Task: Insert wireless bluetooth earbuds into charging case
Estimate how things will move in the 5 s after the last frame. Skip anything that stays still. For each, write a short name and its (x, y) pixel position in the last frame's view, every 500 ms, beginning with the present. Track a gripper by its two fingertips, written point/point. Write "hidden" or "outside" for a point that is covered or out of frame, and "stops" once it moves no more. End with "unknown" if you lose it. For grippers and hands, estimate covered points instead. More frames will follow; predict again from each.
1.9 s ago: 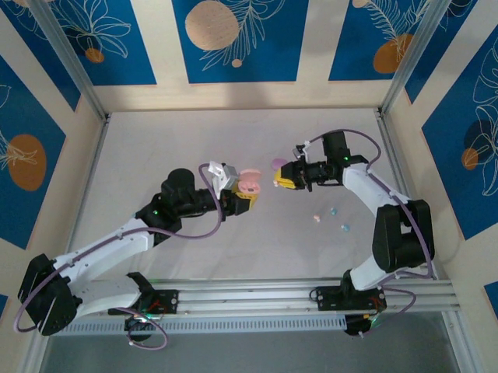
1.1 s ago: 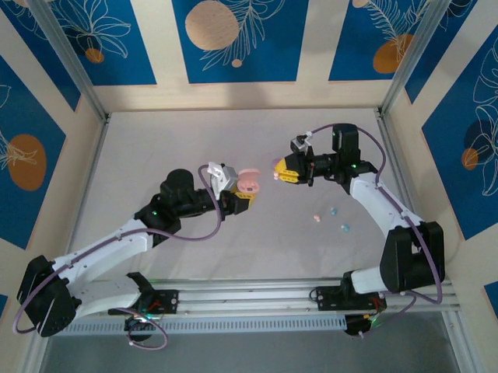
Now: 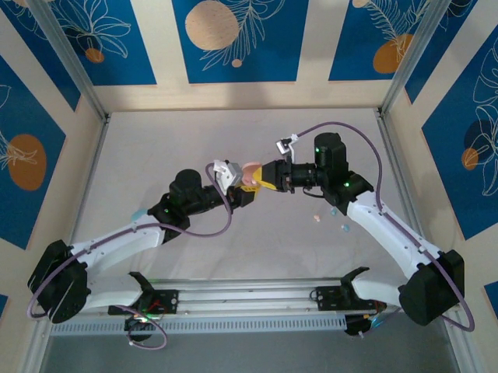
pink earbud: (254, 181) (250, 180) (248, 180) (247, 181) (247, 182) (247, 183) (247, 182) (242, 179) stops
robot's right gripper: (255, 169)/(256, 172) (251, 165)/(253, 167) (249, 166)/(252, 168) (246, 169)/(250, 171) (248, 169)/(252, 170) (250, 168)/(257, 170) (252, 169)/(260, 171) (307, 161)/(317, 164) (320, 206)/(329, 213) (317, 209)/(328, 216) (313, 211)/(323, 218)

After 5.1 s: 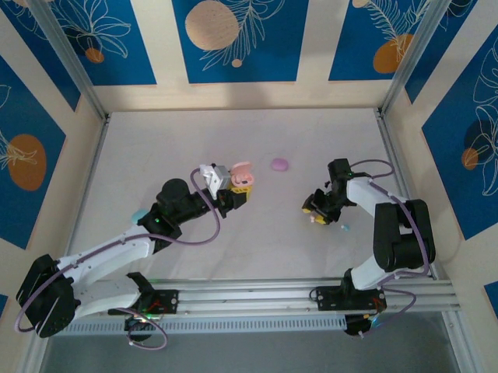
pink charging case: (242, 175) (242, 175) (242, 175) (242, 175) (234, 183) (233, 181) (233, 181) (233, 181) (233, 181) (237, 183) (243, 183)
pink earbud: (238, 180) (238, 180) (238, 180) (238, 180) (231, 188) (230, 186) (230, 186) (230, 186) (230, 186) (234, 187) (239, 188)
pink earbud: (312, 219) (307, 220) (307, 220) (307, 220) (307, 220) (307, 220) (307, 220) (307, 220) (307, 220) (290, 186) (260, 188)
robot's left gripper: (245, 176)/(250, 184) (245, 176)/(250, 184) (244, 177)/(250, 185) (244, 177)/(250, 185) (236, 185)/(243, 192) (235, 182)/(241, 190) (235, 182)/(241, 190) (235, 182)/(241, 190) (235, 182)/(241, 190) (239, 184)/(245, 191) (246, 184)/(251, 193)
robot's right gripper: (311, 211)/(322, 218) (315, 207)/(325, 214) (313, 205)/(323, 211) (312, 208)/(322, 213) (313, 205)/(324, 209) (312, 206)/(322, 209) (309, 211)/(317, 213) (309, 213)/(316, 215) (310, 214)/(314, 215) (295, 179)/(298, 181) (260, 176)/(263, 177)

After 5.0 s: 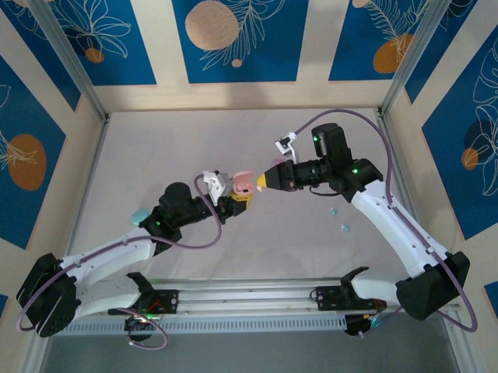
pink charging case: (243, 183) (246, 184) (247, 183) (247, 183) (247, 183) (247, 183) (247, 184) (247, 185) (247, 184) (256, 177) (262, 185)
robot's left gripper: (246, 184)/(251, 193) (250, 186)/(255, 194) (252, 184)/(256, 193) (252, 185)/(257, 194) (253, 184)/(257, 192) (251, 185)/(256, 194) (250, 183)/(255, 192) (251, 181)/(256, 190) (252, 181)/(257, 190) (243, 176)/(254, 191) (215, 170)/(231, 184)
robot's right gripper: (260, 176)/(262, 177) (255, 176)/(257, 177) (254, 175)/(257, 176) (255, 175)/(261, 176) (260, 172)/(269, 172) (257, 155)/(266, 159) (252, 175)/(260, 178) (248, 179)/(253, 183) (246, 179)/(249, 182) (256, 172)/(258, 175) (271, 184)/(274, 189)

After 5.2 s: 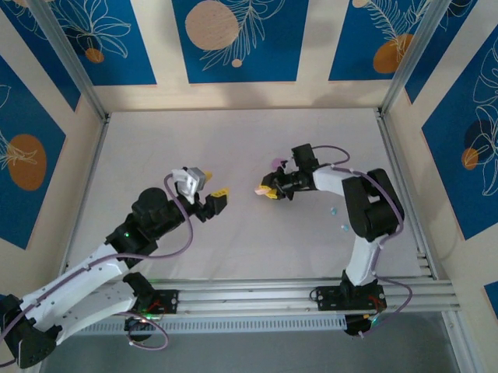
blue charging case: hidden hidden hidden hidden hidden hidden (142, 216) (144, 215) hidden (242, 224) (243, 224)
robot's left gripper: (210, 174)/(226, 187) (202, 183)/(219, 193) (200, 183)/(218, 191) (159, 191)/(179, 185) (125, 226)/(146, 209) (129, 223)/(150, 208) (131, 218)/(146, 207) (153, 211)/(166, 205) (224, 211)/(238, 212) (236, 220)/(250, 223) (227, 208)/(248, 211)
robot's right gripper: (263, 185)/(267, 190) (258, 177)/(263, 182) (272, 176)/(285, 184) (279, 167)/(293, 176) (280, 175)/(294, 184) (279, 178)/(292, 188) (278, 179)/(291, 188) (278, 181)/(292, 191) (288, 187)/(300, 197) (297, 191)/(309, 201) (287, 192)/(300, 199)

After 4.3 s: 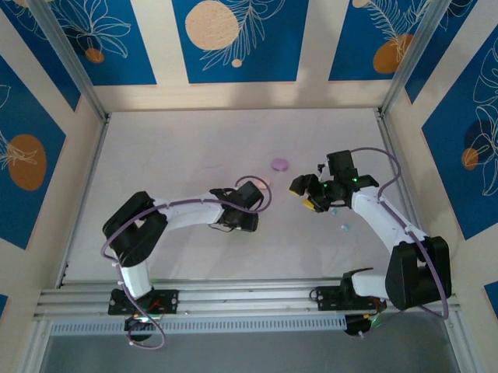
blue charging case: (242, 224) (242, 224) (243, 225) (243, 224) (243, 224) (243, 214) (250, 198) (253, 193) (256, 189) (257, 186) (258, 184)
robot's left gripper: (237, 219)/(250, 222) (233, 216)/(253, 220) (199, 201)/(221, 201) (182, 202)/(201, 197) (182, 203)/(202, 197) (194, 198)/(212, 194) (233, 176)/(246, 180) (249, 187)/(252, 189) (249, 184)/(252, 184) (252, 180)/(254, 180) (253, 180)/(254, 179)
robot's right gripper: (296, 188)/(308, 199) (295, 191)/(307, 200) (258, 211)/(273, 210) (243, 226)/(257, 216) (244, 226)/(254, 216) (246, 214)/(252, 207) (252, 198)/(258, 189) (255, 193)/(261, 184) (263, 192)/(272, 179) (261, 188)/(269, 175) (260, 185)/(268, 171)

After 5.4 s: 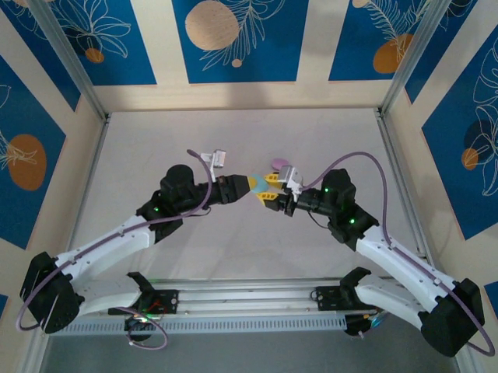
blue charging case: (259, 184) (257, 197) (256, 197) (255, 197) (255, 197) (255, 198) (255, 198) (256, 198) (256, 197) (256, 196) (254, 194)
robot's left gripper: (251, 181)/(255, 180) (245, 185)/(252, 200) (252, 192)/(256, 209) (255, 194)/(259, 209) (256, 195)/(258, 208) (255, 195)/(257, 208) (254, 197)/(256, 208) (254, 196)/(256, 206) (254, 201)/(256, 210) (255, 200)/(256, 209) (252, 196)/(255, 204)
robot's right gripper: (261, 183)/(267, 174) (261, 195)/(262, 186) (259, 196)/(260, 186) (259, 195)/(260, 185) (259, 195)/(260, 186) (259, 196)/(260, 186) (259, 197)/(260, 187) (260, 195)/(262, 183) (261, 184)/(264, 175) (258, 187)/(262, 176) (284, 162)/(297, 152)

